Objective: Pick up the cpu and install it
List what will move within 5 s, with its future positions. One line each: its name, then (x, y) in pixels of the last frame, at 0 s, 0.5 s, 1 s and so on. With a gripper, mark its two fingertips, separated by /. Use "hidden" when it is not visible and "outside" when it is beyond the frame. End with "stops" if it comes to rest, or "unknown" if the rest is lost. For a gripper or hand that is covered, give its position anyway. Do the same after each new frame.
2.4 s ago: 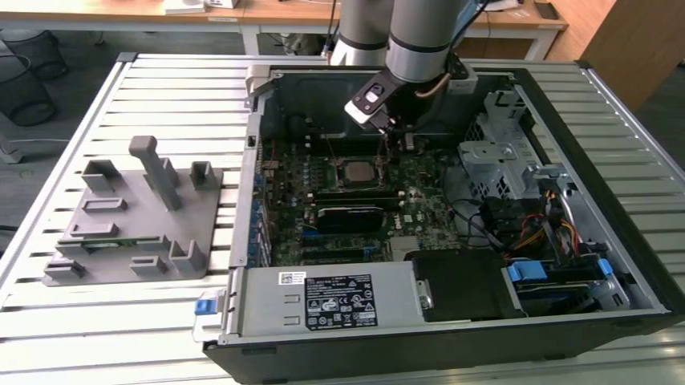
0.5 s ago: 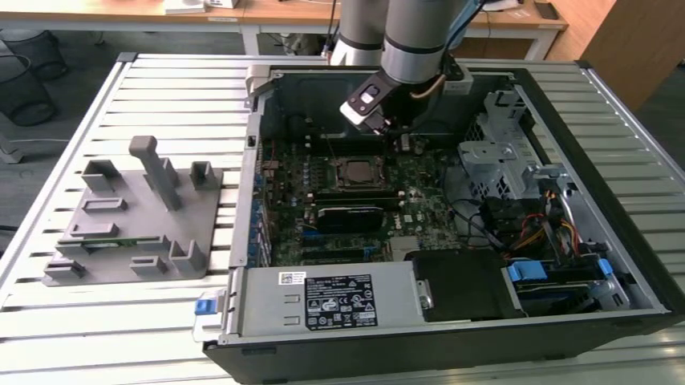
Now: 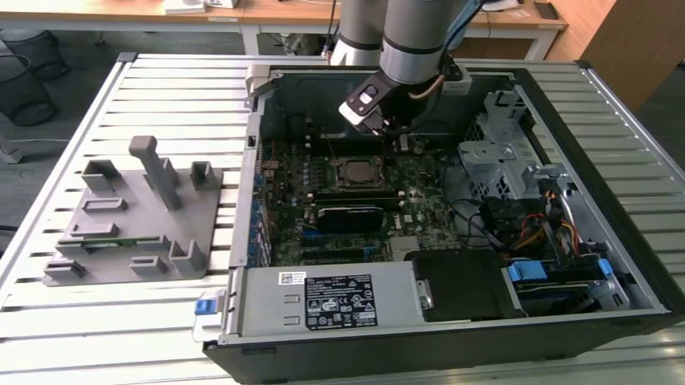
gripper: (387, 170)/(387, 169) (386, 170)/(386, 170) (384, 170)/(384, 170) (381, 171)/(381, 171) (376, 171)/(376, 171) (372, 172)/(372, 171) (369, 172)/(368, 171) stops

